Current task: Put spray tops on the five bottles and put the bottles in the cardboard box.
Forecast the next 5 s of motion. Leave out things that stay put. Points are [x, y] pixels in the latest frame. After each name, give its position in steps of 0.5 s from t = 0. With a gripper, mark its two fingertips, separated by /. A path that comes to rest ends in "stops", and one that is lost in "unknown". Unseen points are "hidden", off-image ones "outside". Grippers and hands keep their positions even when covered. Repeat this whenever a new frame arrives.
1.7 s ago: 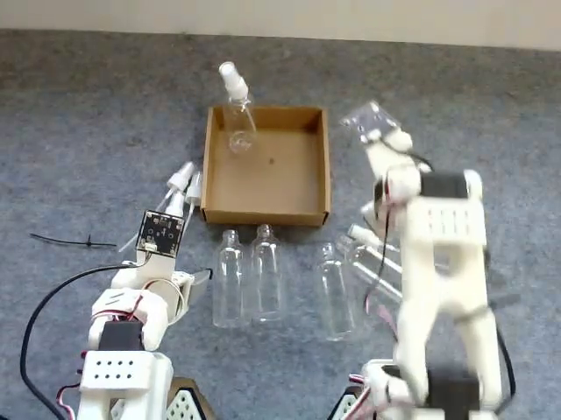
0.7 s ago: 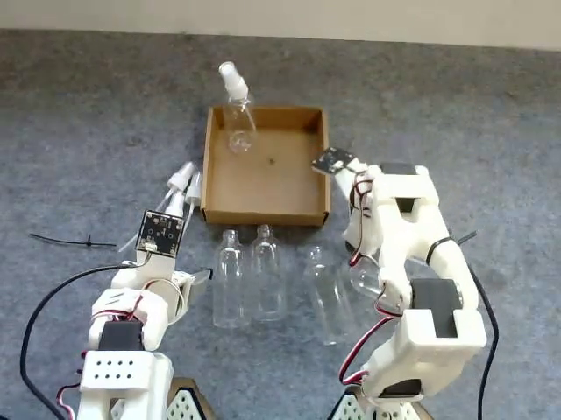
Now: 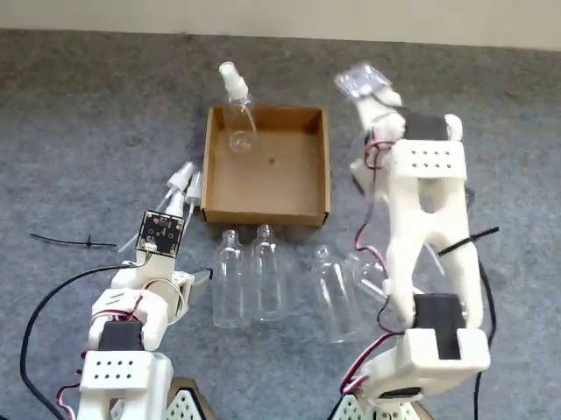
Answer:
white spray top with tube: [404, 215] hidden hidden [155, 309] [154, 309] [153, 312] [153, 314] [153, 315] [153, 315] [146, 312] [145, 302]
clear plastic bottle: [393, 290] [393, 290] [393, 290] [393, 290] [392, 290] [388, 291] [385, 292] [393, 284] [406, 274] [411, 271] [415, 264]
left gripper: [163, 262]/[211, 272] [116, 272]/[164, 271] [79, 280]/[126, 270] [79, 280]/[126, 270] [81, 279]/[129, 269] [92, 273]/[142, 269] [103, 267]/[155, 269] [116, 268]/[167, 277] [130, 275]/[177, 292] [136, 290]/[166, 300] [141, 284]/[160, 290]
right gripper: [377, 198]/[395, 185] [253, 217]/[271, 202] [155, 231]/[175, 212] [195, 226]/[225, 200] [347, 234]/[381, 214] [356, 259]/[388, 240] [365, 285]/[395, 265] [378, 289]/[406, 270] [390, 282]/[418, 263] [394, 279]/[422, 260] [397, 271]/[426, 251]

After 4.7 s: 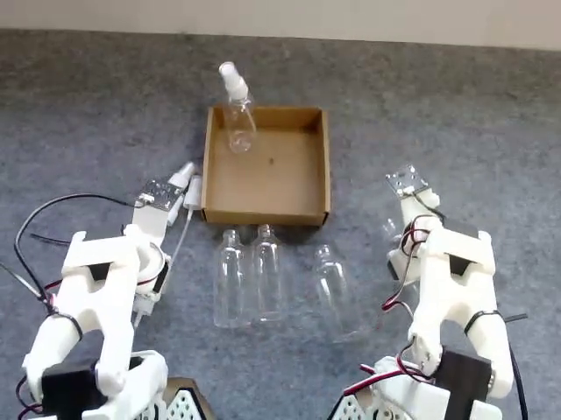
white spray top with tube: [142, 311] [147, 296] [151, 281] [156, 266] [156, 266] [154, 249] [146, 158] [182, 79] [252, 74] [281, 79] [293, 104]
clear plastic bottle: [412, 269] [417, 260] [423, 252] [428, 244] [433, 230] [422, 211] [348, 189] [311, 224] [312, 236] stops
left gripper: [139, 295]/[157, 301] [142, 277]/[161, 283] [146, 260]/[166, 265] [149, 242]/[170, 248] [149, 242]/[170, 248] [146, 224]/[168, 228] [131, 122]/[157, 123] [157, 30]/[190, 30] [230, 15]/[266, 16] [265, 20]/[299, 24] [280, 50]/[311, 55]
right gripper: [395, 276]/[423, 257] [399, 267]/[428, 248] [402, 257]/[433, 238] [406, 247]/[437, 228] [411, 225]/[444, 212] [398, 198]/[433, 188] [317, 166]/[356, 152] [276, 199]/[316, 181] [276, 213]/[316, 192] stops

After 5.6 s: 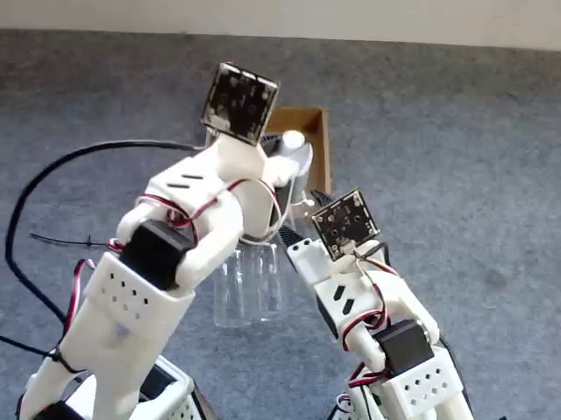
white spray top with tube: [295, 175] [299, 188] [301, 185] [303, 183] [305, 186] [303, 186] [305, 144] [251, 122] [228, 127] [237, 127] [240, 128]
clear plastic bottle: [313, 236] [310, 236] [311, 237] [312, 237] [312, 241] [312, 242] [317, 200] [268, 176] [245, 176] stops
left gripper: [280, 138]/[309, 146] [286, 152]/[318, 165] [273, 143]/[307, 155] [260, 133]/[297, 146] [261, 131]/[298, 145] [264, 132]/[305, 150] [195, 153]/[234, 167] [186, 188]/[229, 199] [189, 202]/[234, 212] stops
right gripper: [277, 214]/[316, 192] [280, 213]/[322, 188] [280, 208]/[322, 186] [280, 203]/[323, 183] [280, 207]/[323, 187] [280, 210]/[322, 187] [283, 165]/[325, 146] [231, 148]/[271, 129] [211, 154]/[250, 134] [218, 152]/[258, 133] [219, 154]/[260, 135]

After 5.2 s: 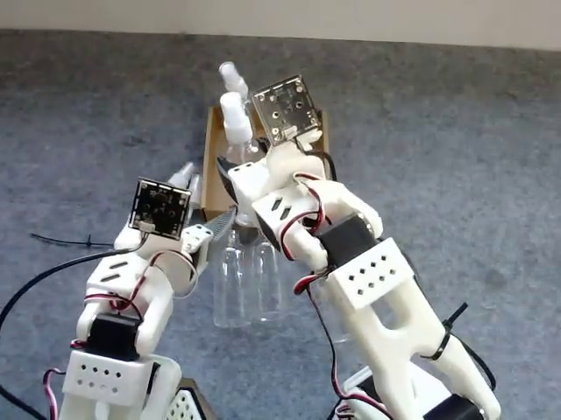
white spray top with tube: [239, 133] [232, 141] [291, 76] [285, 82] [294, 88] [294, 89] [294, 90] [297, 90] [300, 90] [301, 91] [303, 97]
clear plastic bottle: [247, 179] [249, 182] [293, 115] [288, 115] [295, 120] stops
left gripper: [191, 199]/[236, 208] [184, 193]/[229, 201] [172, 200]/[216, 207] stops
right gripper: [219, 158]/[260, 139] [220, 167]/[256, 144] [268, 97]/[307, 86] [266, 91]/[301, 83] [274, 97]/[309, 89] [275, 97]/[310, 89] [276, 99]/[310, 92] [278, 101]/[314, 93] [281, 102]/[318, 94] [282, 102]/[319, 94] [282, 98]/[321, 90]

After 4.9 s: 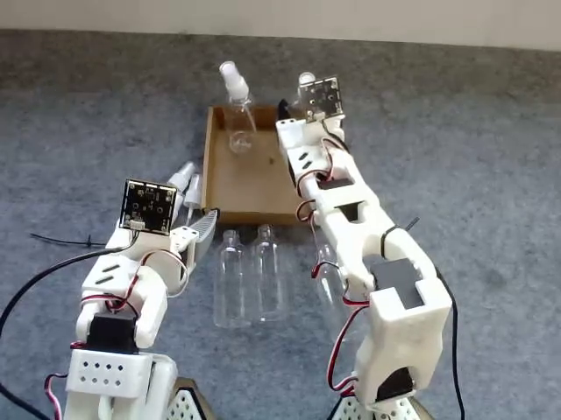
white spray top with tube: [305, 96] [294, 100] stops
clear plastic bottle: [335, 295] [335, 295] [335, 295] [335, 295] [335, 295] [339, 293] [365, 277] [403, 243] [441, 208] [438, 205] [438, 199]
right gripper: [282, 102]/[322, 94] [280, 82]/[320, 74] [280, 49]/[323, 39] [291, 76]/[337, 61] [305, 162]/[349, 147] [319, 280]/[357, 265] [347, 272]/[381, 262] [383, 234]/[417, 229] [420, 196]/[452, 195] [410, 184]/[447, 182] [416, 174]/[449, 174]

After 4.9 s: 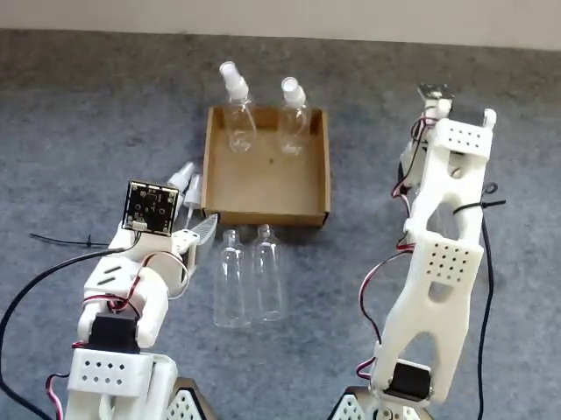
clear plastic bottle: [437, 202] [439, 185] [429, 186] [395, 217] [383, 238] [366, 252] [365, 253] [365, 256] stops
white spray top with tube: [170, 191] [170, 191] [170, 191] [170, 191] [170, 191] [170, 191] [170, 191] [170, 191] [169, 191] [159, 180] [113, 128]
left gripper: [174, 204]/[217, 214] [173, 204]/[210, 213] [125, 193]/[171, 194] [114, 198]/[156, 205] [123, 202]/[160, 217] [133, 183]/[167, 197] [147, 152]/[181, 164] [157, 153]/[188, 162] [164, 172]/[187, 183] [160, 166]/[178, 176] [114, 99]/[136, 104]
right gripper: [415, 179]/[448, 178] [419, 155]/[453, 155] [407, 160]/[445, 156] [364, 190]/[405, 181] [350, 210]/[391, 197] [332, 228]/[372, 213] [331, 229]/[372, 213] [331, 233]/[372, 218] stops

